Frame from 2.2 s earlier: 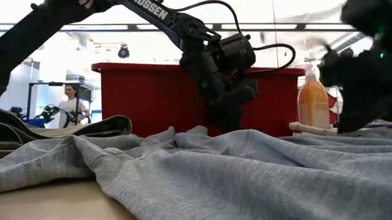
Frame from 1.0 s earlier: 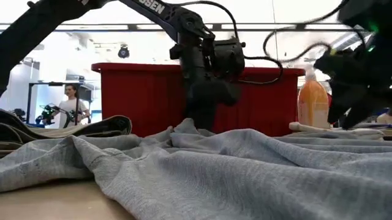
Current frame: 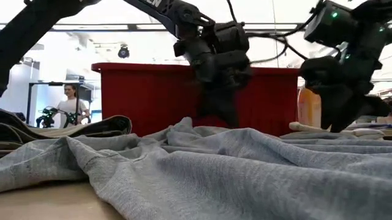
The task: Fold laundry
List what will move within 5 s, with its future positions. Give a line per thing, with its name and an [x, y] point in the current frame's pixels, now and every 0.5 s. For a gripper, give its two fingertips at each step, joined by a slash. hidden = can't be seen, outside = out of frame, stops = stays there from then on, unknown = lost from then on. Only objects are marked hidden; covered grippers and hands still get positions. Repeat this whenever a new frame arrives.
left gripper: [236, 128]/[229, 125] [270, 124]/[263, 120] [262, 138]/[265, 134] stops
right gripper: [323, 130]/[334, 133] [332, 132]/[354, 137] [337, 139]/[348, 139] [355, 123]/[361, 124] [385, 114]/[389, 115] [384, 109]/[391, 111] [357, 109]/[376, 115] [331, 121]/[346, 128] [325, 125]/[338, 129] [329, 118]/[337, 120] [333, 111]/[337, 111]

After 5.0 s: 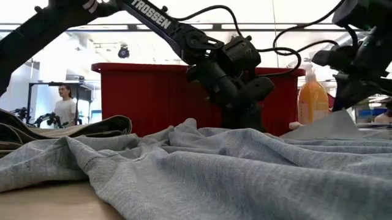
left gripper: [262, 138]/[265, 134] [259, 138]/[262, 134] [257, 137]/[260, 134] [257, 137]/[260, 134] [257, 137]/[260, 134] [257, 137]/[260, 134] [257, 137]/[260, 134] [257, 137]/[260, 134] [265, 131]/[268, 127] [278, 120]/[281, 116] [260, 129]/[264, 126]
right gripper: [333, 111]/[337, 111] [329, 111]/[334, 112] [344, 112]/[358, 116] [370, 119]/[387, 125] [382, 132]/[389, 133] [369, 134]/[376, 135] [358, 132]/[363, 133] outside outside outside outside

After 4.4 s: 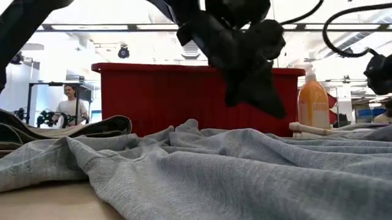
left gripper: [281, 118]/[285, 114] [264, 127]/[268, 124] [246, 137]/[251, 134] [232, 144]/[237, 142] [232, 144]/[237, 142] [236, 144]/[241, 142] [237, 144]/[242, 142] [237, 144]/[242, 142] [237, 144]/[242, 142] [238, 144]/[242, 142] [244, 144]/[249, 141]

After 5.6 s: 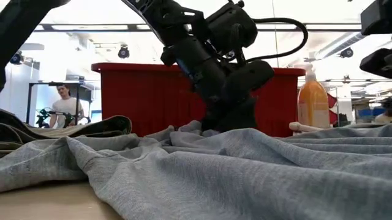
gray t-shirt: [231, 169] [231, 169] [231, 169] [231, 169] [233, 167] [236, 165] [240, 162] [241, 160] [244, 156] [249, 151] [253, 146]
left gripper: [253, 143]/[258, 141] [253, 143]/[258, 141] [254, 143]/[258, 141] [254, 143]/[258, 141] [284, 118]/[287, 115] [319, 64]/[329, 56] [324, 64]/[352, 37] [345, 43]/[370, 17] [345, 45]/[362, 27] [341, 38]/[352, 25] [336, 21]/[343, 14]
right gripper: outside outside outside outside outside outside outside [380, 38]/[385, 42] [359, 35]/[365, 38] outside outside

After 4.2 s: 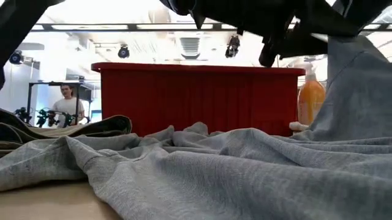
gray t-shirt: [246, 155] [251, 149] [255, 144] [259, 138] [259, 134] stops
left gripper: [344, 48]/[358, 32] [339, 31]/[348, 20] [334, 15]/[339, 9] [330, 1]/[331, 0] outside outside outside outside outside outside outside

